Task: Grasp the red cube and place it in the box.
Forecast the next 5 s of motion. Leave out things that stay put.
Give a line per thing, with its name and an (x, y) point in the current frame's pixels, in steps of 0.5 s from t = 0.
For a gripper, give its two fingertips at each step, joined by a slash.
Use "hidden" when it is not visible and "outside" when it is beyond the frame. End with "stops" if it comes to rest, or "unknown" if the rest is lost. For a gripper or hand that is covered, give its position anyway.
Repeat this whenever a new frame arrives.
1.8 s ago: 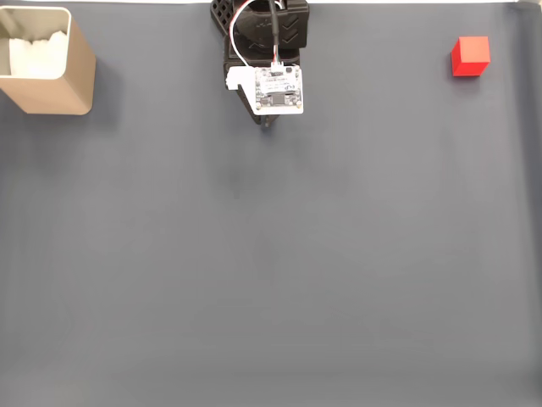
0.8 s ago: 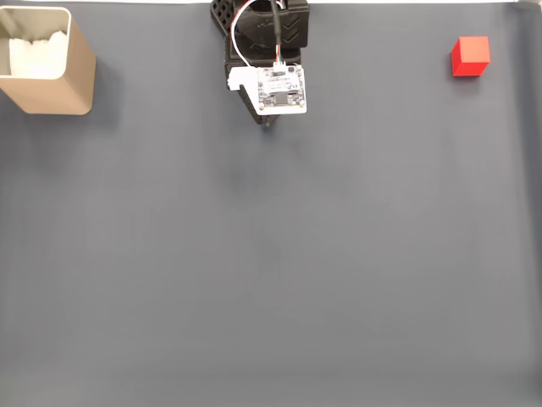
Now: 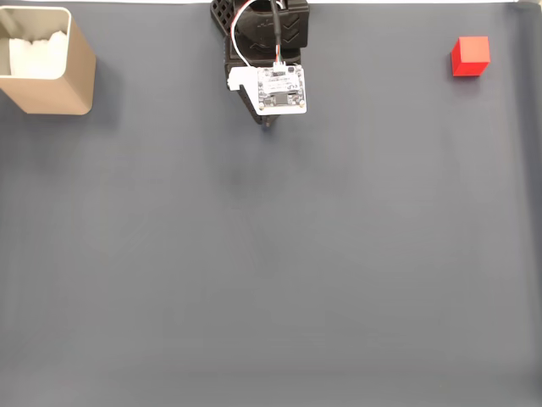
black robot gripper: (260, 123)/(268, 126) (262, 143)/(271, 146) (268, 148)/(277, 150) (318, 129)/(328, 128) (368, 106)/(379, 102) (409, 73)/(418, 66) (426, 43)/(430, 34) (443, 40)/(442, 22) (460, 37)/(453, 10) (462, 45)/(454, 12) (463, 55)/(454, 18)

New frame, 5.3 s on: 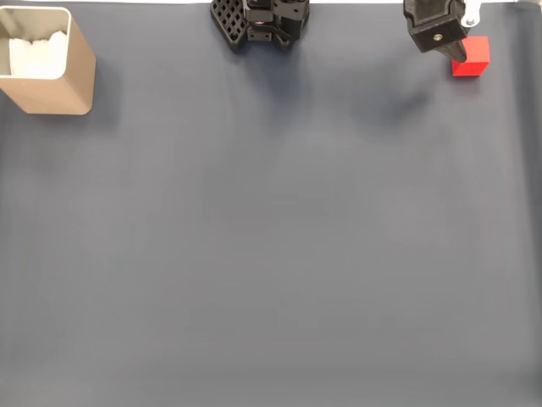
red cube: (470, 56) (470, 56) (470, 56) (470, 56) (470, 56) (470, 58) (471, 59) (471, 61) (474, 61) (482, 62) (478, 105)
black robot gripper: (463, 61)/(455, 23) (469, 64)/(458, 26) (470, 64)/(458, 27) (470, 68)/(460, 30) (465, 73)/(458, 35) (469, 73)/(461, 39) (474, 72)/(465, 43) (478, 72)/(468, 46) (479, 72)/(470, 46) (486, 74)/(479, 46) (473, 119)/(486, 86)

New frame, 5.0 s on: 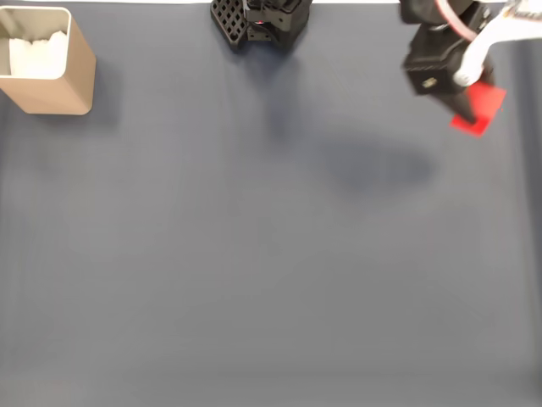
red cube: (478, 108) (376, 144) (274, 180) (178, 183) (90, 136) (26, 86) (11, 43) (20, 19) (18, 17) (43, 63) (48, 70)
black robot gripper: (473, 122)/(486, 88) (364, 153)/(391, 136) (256, 183)/(296, 183) (157, 179)/(200, 196) (72, 123)/(103, 156) (13, 70)/(30, 109) (3, 28)/(8, 63) (12, 3)/(14, 37) (9, 0)/(12, 35) (9, 1)/(16, 55) (6, 4)/(13, 49)

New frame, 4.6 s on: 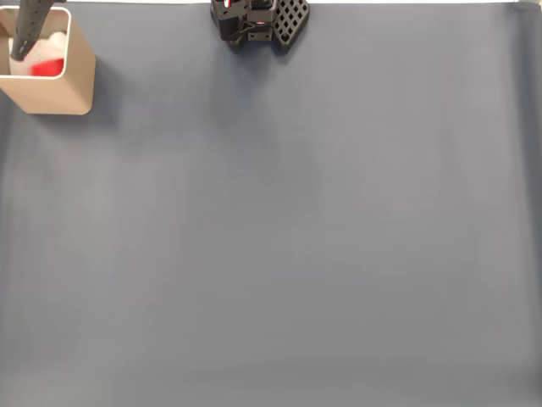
black robot gripper: (8, 2)/(17, 59) (6, 5)/(12, 47) (3, 8)/(7, 34) (0, 12)/(2, 22) (59, 70)/(64, 79) (119, 128)/(126, 135) (178, 187)/(189, 192) (214, 176)/(224, 180) (250, 165)/(259, 168) (256, 145)/(264, 147) (255, 131)/(263, 134)

